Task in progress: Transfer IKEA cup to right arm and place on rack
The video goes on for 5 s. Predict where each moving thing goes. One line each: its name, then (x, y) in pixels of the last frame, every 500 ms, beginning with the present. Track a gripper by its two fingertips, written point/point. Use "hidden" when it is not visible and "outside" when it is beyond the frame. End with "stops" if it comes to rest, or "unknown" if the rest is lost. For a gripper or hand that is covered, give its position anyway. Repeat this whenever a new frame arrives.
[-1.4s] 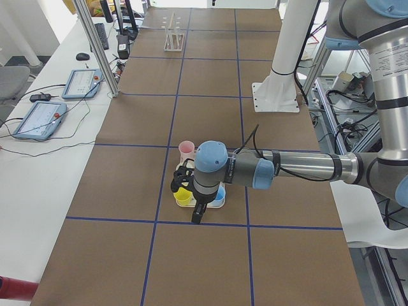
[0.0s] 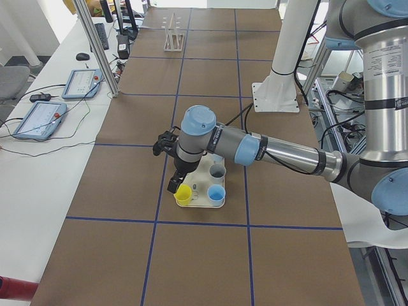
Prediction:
yellow cup: (183, 195) (183, 195) (183, 195) (183, 195) (183, 195) (183, 195) (182, 194) (178, 188) (175, 182) (171, 166) (170, 147)
robot's left gripper: (175, 191)/(187, 173) (158, 174)/(174, 159) (152, 170)/(168, 155) (157, 180)/(172, 165) (162, 196)/(175, 181) (168, 204)/(180, 189) (171, 206)/(180, 196) (176, 199)/(176, 199) (173, 187)/(173, 187) (166, 170)/(167, 169) (174, 130)/(174, 130)
robot's right gripper: outside outside (202, 5)/(199, 0) (204, 21)/(200, 17) (207, 31)/(203, 28) (208, 32)/(203, 29) (208, 32)/(203, 29) (208, 32)/(203, 29) (206, 33)/(201, 30) (205, 39)/(197, 37) (206, 51)/(196, 49)

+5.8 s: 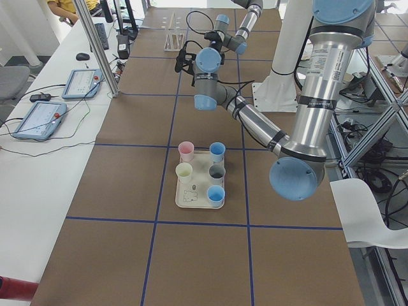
yellow cup: hidden hidden hidden (208, 58) (208, 59) (208, 60) (208, 60) (205, 60) (198, 60) (191, 60) (177, 44)
robot's left gripper: (196, 76)/(196, 75) (206, 61)/(206, 61) (209, 63)/(210, 62) (210, 66)/(210, 66) (209, 69)/(209, 69) (209, 70)/(209, 70) (209, 70)/(209, 70) (209, 69)/(210, 65) (205, 76)/(208, 60) (197, 101)/(203, 85) (186, 129)/(197, 115)
robot's right gripper: (216, 70)/(202, 68) (218, 70)/(203, 69) (219, 70)/(204, 68) (220, 69)/(205, 67) (220, 68)/(206, 67) (220, 68)/(206, 67) (220, 67)/(207, 66) (219, 68)/(208, 67) (218, 68)/(207, 67) (201, 66)/(192, 63) (181, 50)/(173, 44)

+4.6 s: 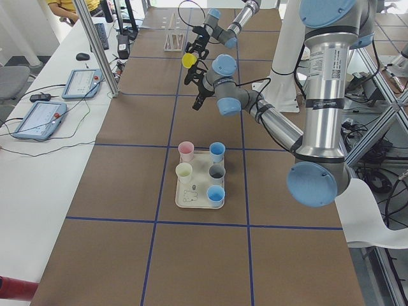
yellow cup: (189, 60) (173, 39) (167, 23) (164, 9) (163, 6) (164, 12) (165, 15) (166, 17) (166, 19) (166, 22) (166, 25)
robot's left gripper: (195, 107)/(202, 92) (184, 136)/(196, 123) (178, 152)/(192, 139) stops
robot's right gripper: (197, 64)/(188, 60) (178, 44)/(170, 38) (172, 12)/(164, 6) outside (167, 3)/(160, 2) (169, 9)/(161, 9) (170, 10)/(162, 11) (170, 12)/(162, 13) (170, 15)/(163, 16) (172, 15)/(162, 16) (168, 16)/(157, 16)

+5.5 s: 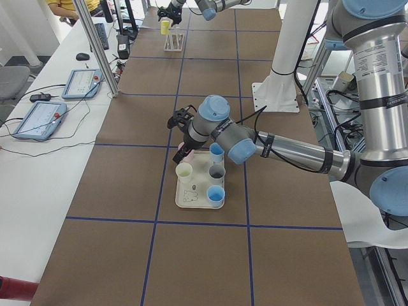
pale cream cup: (184, 173) (184, 173) (184, 173) (184, 173) (184, 173) (183, 170) (183, 167) (182, 162) (180, 135) (189, 102) (199, 69)
robot's left gripper: (177, 161)/(191, 147) (173, 174)/(184, 159) (174, 177)/(183, 161) (172, 180)/(180, 166) (174, 179)/(179, 170) (177, 177)/(180, 171) (179, 175)/(180, 174) (178, 168)/(179, 167) (177, 143)/(177, 143) (186, 102)/(186, 102) (194, 77)/(194, 77)
robot's right gripper: (172, 26)/(161, 21) (183, 38)/(172, 29) (196, 49)/(185, 41) (201, 53)/(190, 47) (201, 54)/(190, 47) (201, 54)/(190, 48) (201, 54)/(190, 48) (203, 56)/(192, 50) (207, 60)/(196, 54) (212, 70)/(200, 65) (214, 77)/(201, 73)

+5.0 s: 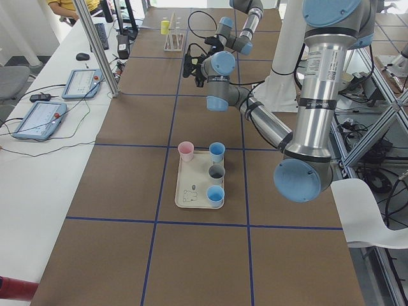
pale cream cup: (200, 66) (205, 64) (211, 62) (211, 62) (211, 63) (210, 64) (210, 64) (209, 63) (207, 63) (200, 59) (186, 47)
robot's left gripper: (195, 76)/(195, 75) (202, 69)/(202, 69) (208, 70)/(208, 70) (212, 72)/(212, 72) (211, 74)/(211, 73) (210, 74)/(210, 74) (210, 74)/(210, 74) (209, 74)/(209, 70) (204, 84)/(206, 67) (199, 105)/(205, 89) (190, 128)/(201, 114)
robot's right gripper: (214, 77)/(201, 73) (216, 76)/(202, 72) (218, 73)/(204, 70) (219, 73)/(204, 70) (219, 73)/(205, 70) (219, 73)/(205, 70) (219, 72)/(205, 70) (217, 72)/(207, 70) (217, 72)/(206, 70) (204, 70)/(194, 67) (189, 61)/(180, 55)

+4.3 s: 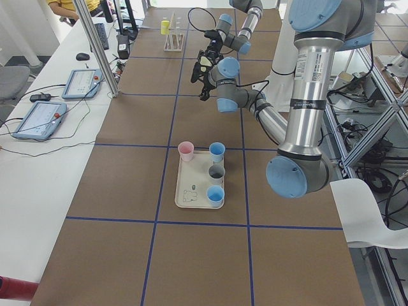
pale cream cup: (205, 62) (191, 51) (176, 40) (169, 31) (166, 23) (163, 14) (162, 18) (162, 21) (163, 23) (163, 26) (163, 29)
robot's left gripper: (200, 97)/(205, 81) (193, 120)/(202, 105) (186, 140)/(198, 126) (185, 142)/(198, 128) stops
robot's right gripper: (210, 71)/(200, 68) (194, 66)/(185, 61) (180, 46)/(172, 40) (172, 24)/(164, 18) (169, 10)/(161, 8) (167, 10)/(159, 9) (165, 15)/(158, 14) (166, 19)/(158, 18) (166, 21)/(159, 20) stops

